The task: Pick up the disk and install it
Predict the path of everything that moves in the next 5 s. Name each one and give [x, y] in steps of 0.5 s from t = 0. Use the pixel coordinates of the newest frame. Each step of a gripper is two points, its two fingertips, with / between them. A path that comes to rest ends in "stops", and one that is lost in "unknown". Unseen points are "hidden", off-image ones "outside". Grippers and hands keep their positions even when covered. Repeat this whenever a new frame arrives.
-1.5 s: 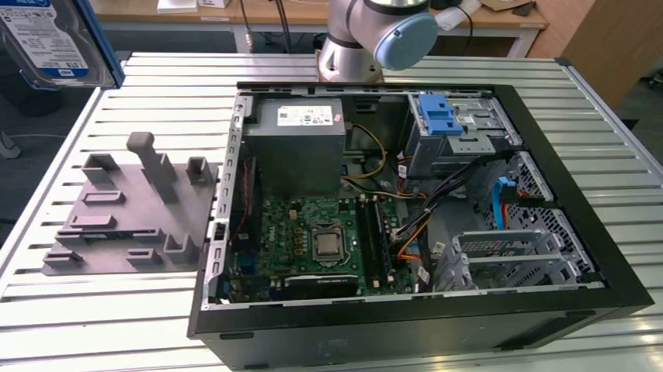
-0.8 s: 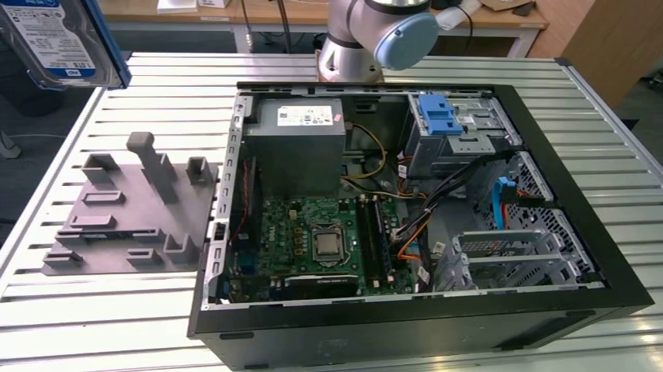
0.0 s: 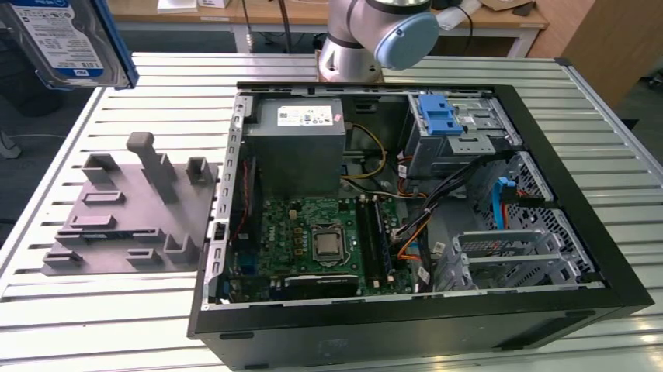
hard disk in blue caddy: [65, 33] [69, 33] [72, 33] [76, 33] [80, 33] [77, 27] [75, 24] [75, 23] [76, 23] stops
gripper: outside/[5, 6] outside/[12, 6] outside/[18, 6] outside/[23, 6] outside/[23, 6] outside/[19, 1] outside outside outside outside outside

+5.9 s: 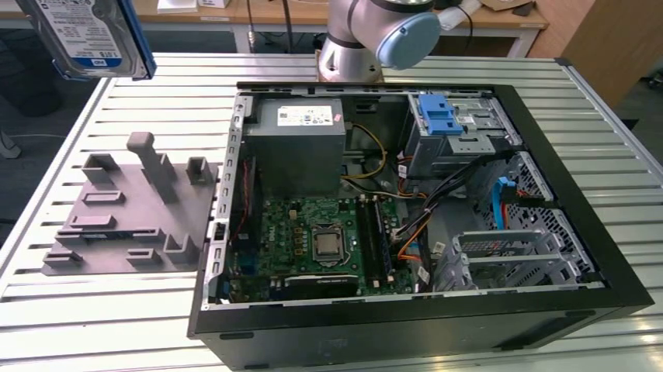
hard disk in blue caddy: [86, 23] [89, 23] [93, 23] [97, 23] [100, 23] [104, 23] [107, 23] [111, 23] [115, 24] stops

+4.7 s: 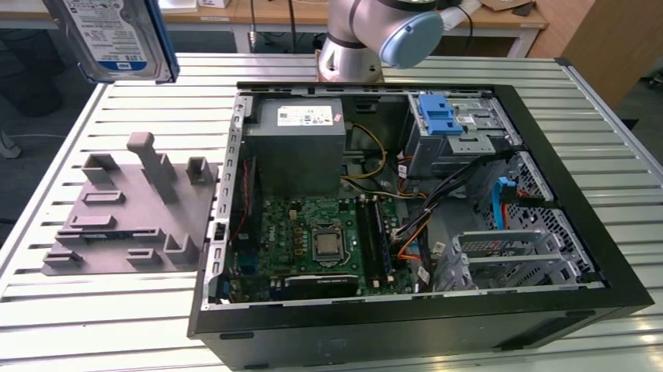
hard disk in blue caddy: [114, 27] [113, 29] [115, 30] [119, 31] [123, 31] [128, 31] [134, 30] [139, 30] [143, 30] [147, 30] [151, 30]

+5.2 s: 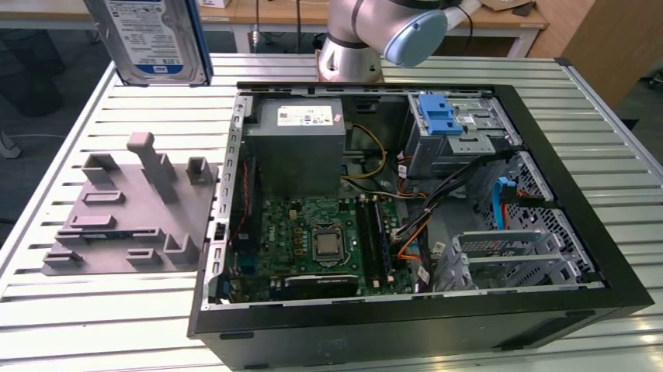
hard disk in blue caddy: [152, 30] [156, 30] [160, 30] [164, 30] [168, 30] [172, 30] [176, 30] [180, 30] [184, 30] [188, 30] [192, 30]

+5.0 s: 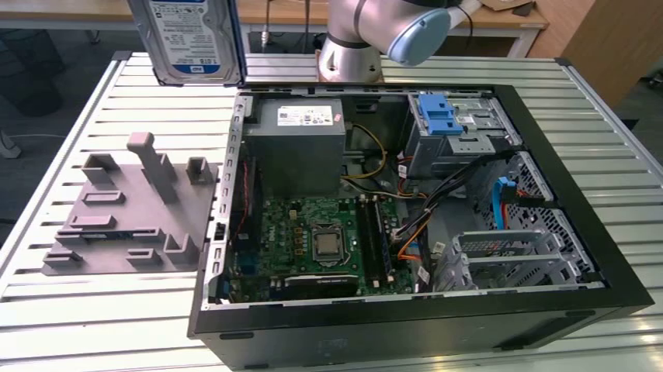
hard disk in blue caddy: [192, 30] [196, 30] [201, 30] [207, 30] [212, 30] [216, 30] [220, 30] [223, 30] [226, 30] [230, 30] [235, 30]
gripper: outside outside outside outside/[157, 0] outside/[166, 0] outside/[171, 0] outside/[175, 0] outside/[180, 0] outside/[184, 0] outside/[188, 0] outside/[193, 1]

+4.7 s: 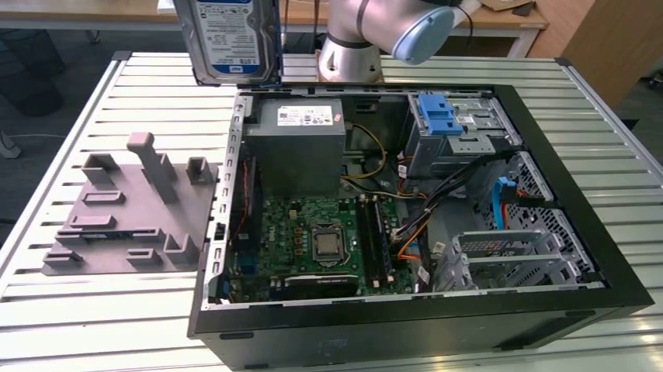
hard disk in blue caddy: [232, 30] [237, 30] [241, 30] [245, 30] [249, 30] [253, 30] [257, 30] [260, 30] [264, 30] [267, 30] [270, 30]
gripper: outside/[190, 0] outside/[194, 1] outside/[200, 1] outside/[205, 1] outside/[209, 1] outside/[213, 1] outside/[217, 1] outside/[221, 1] outside/[225, 1] outside/[229, 1] outside/[233, 1]

